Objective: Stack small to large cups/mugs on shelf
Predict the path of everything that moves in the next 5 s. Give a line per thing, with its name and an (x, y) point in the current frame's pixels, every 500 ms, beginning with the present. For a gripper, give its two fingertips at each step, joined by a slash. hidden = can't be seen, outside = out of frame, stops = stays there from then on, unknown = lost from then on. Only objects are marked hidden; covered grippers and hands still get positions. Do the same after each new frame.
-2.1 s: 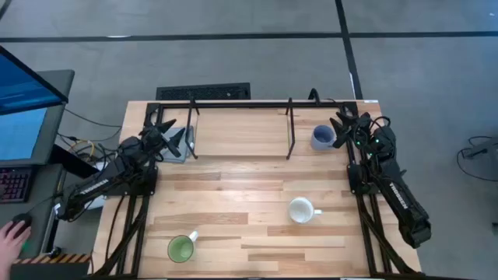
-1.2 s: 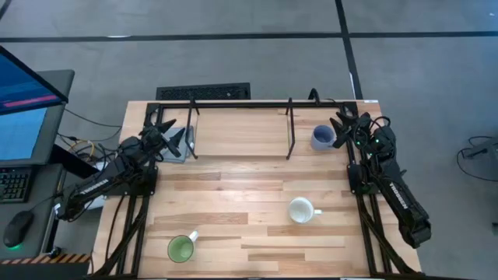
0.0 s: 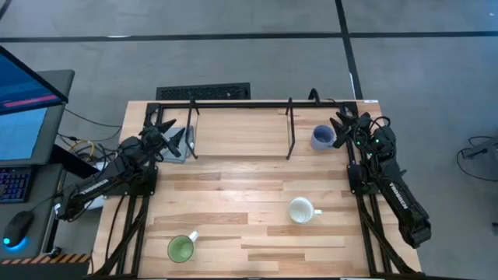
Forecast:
robot's right gripper: (330, 118)/(336, 112) (330, 118)/(336, 112) (330, 118)/(336, 112) (330, 118)/(336, 112) (330, 118)/(336, 112) (330, 118)/(336, 112) (330, 118)/(336, 112) (330, 118)/(336, 112) (332, 118)/(337, 110) (348, 116)/(354, 107) (335, 129)/(341, 123)

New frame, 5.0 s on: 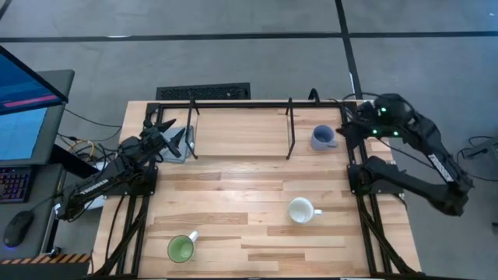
robot's right gripper: (335, 131)/(341, 126) (328, 145)/(335, 139) (320, 173)/(328, 166) (320, 202)/(326, 192) (322, 214)/(327, 204) (322, 217)/(326, 206) (320, 217)/(321, 205) (314, 216)/(317, 204) (311, 219)/(313, 207) (311, 218)/(312, 209) (309, 218)/(310, 212)

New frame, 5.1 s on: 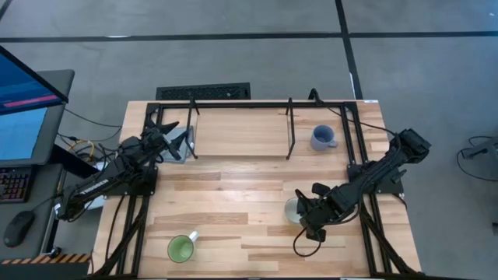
white mug: (297, 209) (296, 206) (284, 194) (272, 158) hidden hidden hidden hidden hidden hidden hidden
robot's right gripper: (309, 218)/(310, 213) (307, 215)/(308, 212) (295, 207)/(296, 204) (280, 170)/(283, 167) (273, 145)/(276, 143) (269, 134)/(272, 132) stops

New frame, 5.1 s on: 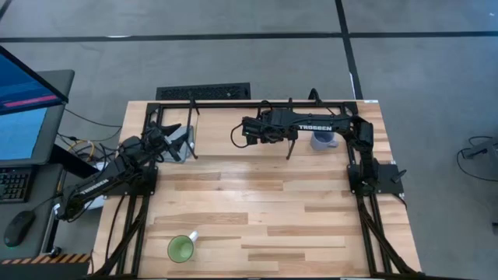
robot's right gripper: (267, 136)/(273, 135) (267, 138)/(273, 137) (265, 141)/(274, 140) (264, 141)/(276, 140) (263, 145)/(275, 143) (258, 162)/(270, 159) (248, 171)/(255, 159) (265, 161)/(270, 148) (279, 155)/(285, 141) (291, 172)/(293, 157) (282, 185)/(282, 172)

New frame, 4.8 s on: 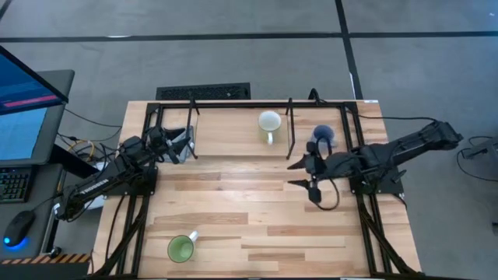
robot's right gripper: (288, 182)/(287, 168) (273, 191)/(272, 178) (272, 200)/(267, 186) (258, 208)/(252, 195) (235, 213)/(230, 200) (222, 220)/(217, 207) (220, 220)/(215, 207) (217, 219)/(212, 205) (209, 225)/(204, 211) (210, 225)/(205, 212) (206, 229)/(200, 216)

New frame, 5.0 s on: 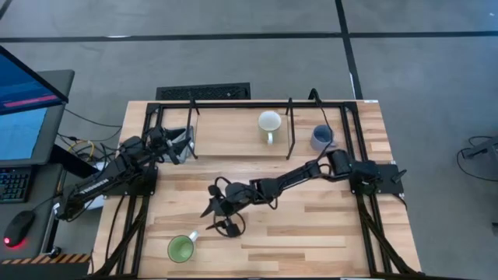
robot's left gripper: (186, 130)/(191, 138) (186, 131)/(192, 139) (188, 134)/(192, 144) (192, 143)/(193, 155) (189, 135)/(193, 146) (187, 133)/(192, 143) (180, 131)/(187, 140) (181, 133)/(187, 142) (182, 138)/(188, 145) (184, 142)/(189, 149) (185, 152)/(187, 159)
robot's right gripper: (206, 229)/(200, 216) (206, 231)/(200, 218) (213, 224)/(208, 211) (224, 215)/(219, 203) (226, 213)/(222, 200) stops

